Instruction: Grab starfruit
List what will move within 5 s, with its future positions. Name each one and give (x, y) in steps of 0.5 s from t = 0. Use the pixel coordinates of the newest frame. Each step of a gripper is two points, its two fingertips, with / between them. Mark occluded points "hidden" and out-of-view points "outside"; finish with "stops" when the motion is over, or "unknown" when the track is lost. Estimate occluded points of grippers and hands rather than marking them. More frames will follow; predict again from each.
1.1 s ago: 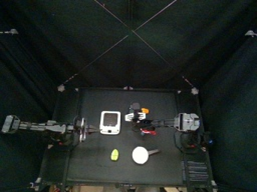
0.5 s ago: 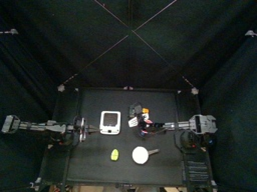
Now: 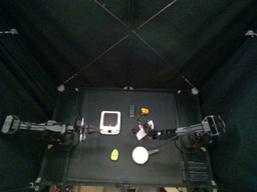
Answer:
robot's left gripper: (100, 129)/(100, 131) (100, 129)/(100, 130) (101, 129)/(100, 133) (107, 131)/(107, 138) (110, 129)/(109, 134) (108, 121)/(105, 128) (112, 126)/(110, 130) (117, 130)/(116, 134) (114, 124)/(116, 127) (110, 125)/(115, 128) (112, 139)/(118, 144)
robot's right gripper: (130, 129)/(136, 123) (134, 138)/(138, 130) (134, 138)/(138, 130) (134, 136)/(139, 128) (142, 129)/(146, 121) (144, 129)/(148, 120) (146, 128)/(150, 119) (147, 128)/(150, 119) stops

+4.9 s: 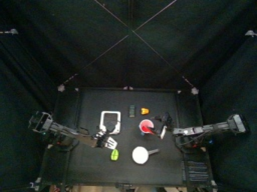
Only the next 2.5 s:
robot's left gripper: (111, 137)/(118, 142) (115, 146)/(123, 151) (113, 153)/(121, 157) (114, 155)/(122, 159) stops

